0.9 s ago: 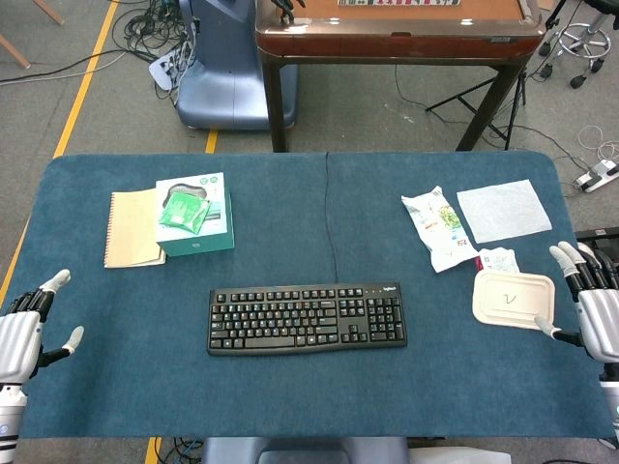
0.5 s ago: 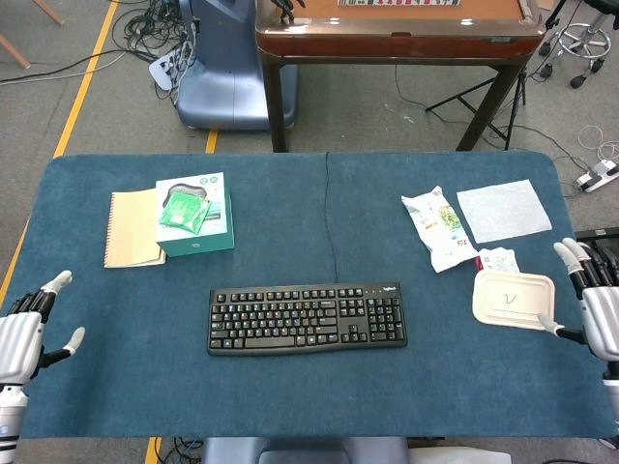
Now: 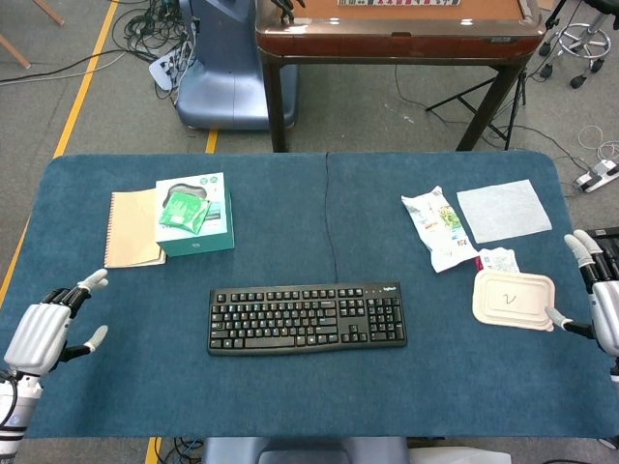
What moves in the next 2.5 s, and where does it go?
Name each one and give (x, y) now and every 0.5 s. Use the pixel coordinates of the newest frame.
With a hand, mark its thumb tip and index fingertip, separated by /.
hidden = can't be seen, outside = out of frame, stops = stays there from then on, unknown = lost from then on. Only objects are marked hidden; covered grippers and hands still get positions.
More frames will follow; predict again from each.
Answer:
left robot hand: (104, 328)/(105, 277) (146, 329)/(176, 304) (194, 351)/(226, 336) (222, 356)/(253, 341) (227, 359)/(257, 345) (220, 352)/(251, 334)
right robot hand: (547, 309)/(567, 237) (542, 309)/(558, 239) (540, 311)/(555, 241) (537, 312)/(551, 242) (538, 313)/(553, 243) (541, 313)/(557, 243)

